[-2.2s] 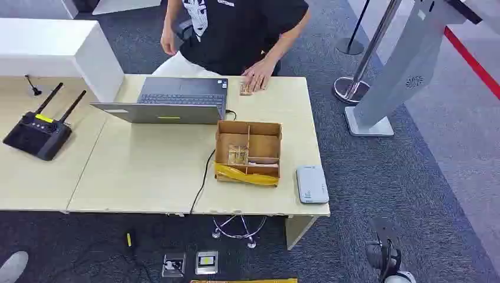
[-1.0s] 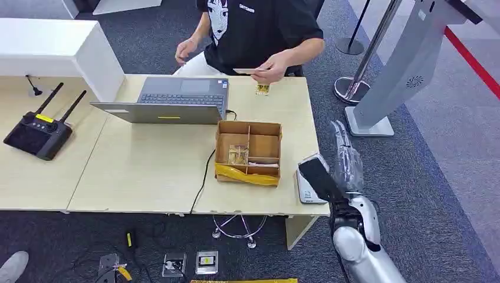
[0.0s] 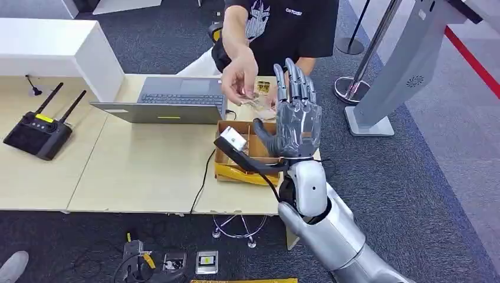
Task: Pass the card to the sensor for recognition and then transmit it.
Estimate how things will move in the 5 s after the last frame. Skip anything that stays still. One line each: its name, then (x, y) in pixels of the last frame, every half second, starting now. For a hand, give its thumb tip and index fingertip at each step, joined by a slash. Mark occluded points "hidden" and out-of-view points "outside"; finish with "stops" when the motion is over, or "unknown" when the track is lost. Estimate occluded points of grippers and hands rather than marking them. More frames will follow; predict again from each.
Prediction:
light tan card: (259, 106) (256, 109) (255, 115) (266, 130) (287, 147) (301, 155) (317, 163) (334, 170) (334, 181) (330, 187) (329, 179)
human hand on the left: (251, 95)/(241, 102) (251, 101)/(244, 114) (258, 104)/(253, 117) (263, 120)/(263, 130) (259, 151)/(263, 164) (264, 158)/(268, 174) (242, 127)/(243, 141) (177, 39)/(174, 44) (172, 59)/(164, 55) (155, 57)/(147, 54) (195, 53)/(190, 56)
human hand on the right: (270, 98)/(273, 108) outside outside (264, 98)/(264, 109) (261, 103)/(259, 114) (261, 104)/(260, 115) (262, 104)/(261, 115) stops
right robot hand: (257, 121)/(277, 66) (260, 112)/(270, 87) (260, 111)/(264, 104) (269, 130)/(271, 122) (291, 150)/(290, 142) (303, 158)/(302, 150) (318, 165)/(317, 159) (336, 172)/(336, 167) (336, 184)/(336, 178) (332, 189)/(332, 184) (330, 181)/(330, 175)
left robot hand: (180, 274)/(134, 242) (184, 269)/(137, 238) (185, 268)/(138, 236) (184, 272)/(138, 240) (182, 276)/(135, 244) (180, 278)/(131, 245) (176, 279)/(126, 247) (172, 280)/(120, 249) stops

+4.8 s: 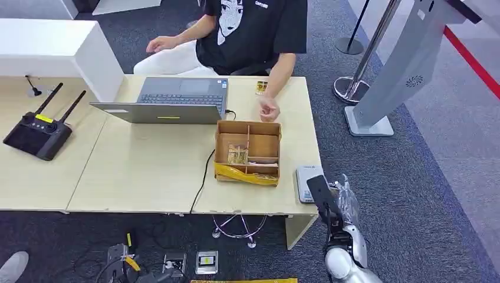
light tan card: (328, 186) (330, 167) (306, 135) (283, 104) (261, 77) (243, 70) (225, 64) (222, 62) stops
human hand on the left: (155, 51)/(148, 51) (255, 55)/(252, 63) (252, 57)/(253, 66) (250, 58)/(253, 69) (247, 58)/(251, 71) (237, 56)/(237, 66) (228, 54)/(222, 61) (226, 53)/(219, 60) stops
human hand on the right: (263, 107)/(262, 117) (263, 109)/(261, 118) (263, 108)/(261, 117) (263, 108)/(261, 117) (259, 103)/(257, 112) (240, 84)/(236, 92) (222, 65)/(214, 72) (220, 61)/(210, 69) (220, 62)/(210, 71) stops
right robot hand: (331, 188)/(331, 183) (327, 170)/(328, 164) (309, 143)/(310, 136) (290, 115)/(292, 107) (274, 99)/(278, 88) (271, 135)/(281, 104) (268, 170)/(284, 120) (270, 187)/(282, 135) (279, 191)/(289, 144) (278, 191)/(287, 145) (275, 189)/(283, 145)
left robot hand: (172, 274)/(118, 245) (177, 275)/(120, 245) (184, 268)/(130, 238) (191, 261)/(140, 230) (196, 256)/(148, 225) (193, 261)/(143, 230) (190, 265)/(139, 234) stops

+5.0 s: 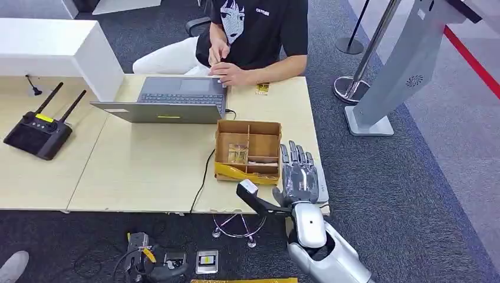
light tan card: (220, 61) (220, 61) (220, 61) (220, 61) (220, 61) (220, 61) (220, 62) (222, 65) (231, 82) (239, 98) (243, 104)
human hand on the left: (224, 55)/(219, 61) (223, 56)/(218, 62) (223, 57)/(218, 63) (223, 58)/(218, 63) (223, 58)/(218, 63) (223, 58)/(218, 63) (223, 58)/(217, 63) (223, 58)/(217, 64) (223, 59)/(214, 66) (223, 60)/(211, 68) (224, 61)/(211, 72)
human hand on the right: (219, 64)/(209, 73) (219, 64)/(209, 74) (219, 65)/(209, 75) (219, 65)/(209, 75) (219, 65)/(209, 75) (219, 65)/(208, 75) (219, 65)/(208, 76) (220, 68)/(211, 79) (227, 81)/(226, 94) (233, 94)/(242, 108) (236, 98)/(248, 114)
right robot hand: (275, 189)/(283, 145) (271, 190)/(279, 147) (264, 190)/(272, 147) (259, 192)/(265, 149) (259, 193)/(264, 152) (260, 193)/(265, 152) (262, 193)/(267, 152) (263, 191)/(268, 153) (263, 182)/(265, 156) (262, 173)/(263, 158) (260, 162)/(261, 152)
left robot hand: (187, 265)/(138, 233) (188, 264)/(138, 232) (190, 263)/(140, 231) (191, 263)/(141, 230) (191, 263)/(141, 230) (193, 263)/(144, 229) stops

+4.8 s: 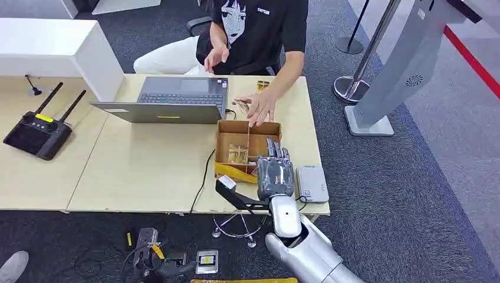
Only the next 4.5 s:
light tan card: (243, 105) (243, 103) (257, 84) (255, 91) (255, 91) (255, 92) (233, 65) (234, 62) (236, 59) (237, 57)
dark gold-patterned card: (260, 163) (256, 156) (251, 145) (237, 127) (233, 122) (224, 116) (232, 61) (234, 66) (236, 63) (237, 61)
human hand on the left: (223, 61)/(211, 72) (224, 62)/(211, 72) (248, 71)/(244, 88) (227, 113)/(232, 145) (230, 117)/(224, 131) (226, 109)/(223, 118) (228, 59)/(225, 64) (231, 61)/(228, 71) (234, 57)/(230, 67) (237, 52)/(233, 63)
human hand on the right: (236, 99)/(248, 114) (236, 97)/(248, 113) (252, 77)/(256, 103) (249, 85)/(256, 100) (248, 85)/(255, 102) (248, 86)/(255, 105) (240, 59)/(224, 70) (237, 55)/(226, 73) (239, 54)/(227, 71) (241, 52)/(229, 68)
right robot hand: (261, 167)/(262, 157) (259, 154)/(260, 145) (253, 143)/(255, 135) (237, 125)/(241, 116) (230, 123)/(234, 114) (216, 142)/(225, 95) (272, 152)/(291, 106) (362, 203)/(401, 201) outside outside
left robot hand: (196, 263)/(148, 228) (195, 264)/(148, 230) (195, 264)/(146, 231) (193, 264)/(145, 231) (191, 264)/(141, 232) (187, 267)/(137, 236) (173, 281)/(125, 253) outside outside outside

